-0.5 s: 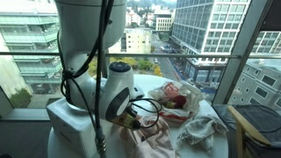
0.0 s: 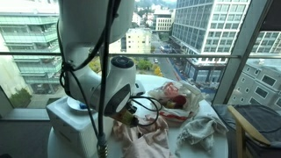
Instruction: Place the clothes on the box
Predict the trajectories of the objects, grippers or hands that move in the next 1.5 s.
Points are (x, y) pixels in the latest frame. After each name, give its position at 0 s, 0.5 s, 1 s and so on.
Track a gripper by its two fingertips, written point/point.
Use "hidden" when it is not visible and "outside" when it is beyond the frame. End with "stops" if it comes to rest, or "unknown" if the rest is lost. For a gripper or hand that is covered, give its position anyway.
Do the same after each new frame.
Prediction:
gripper: (124, 114)/(121, 113) (136, 127)/(123, 120) (135, 149)/(118, 140) (132, 151)/(116, 142)

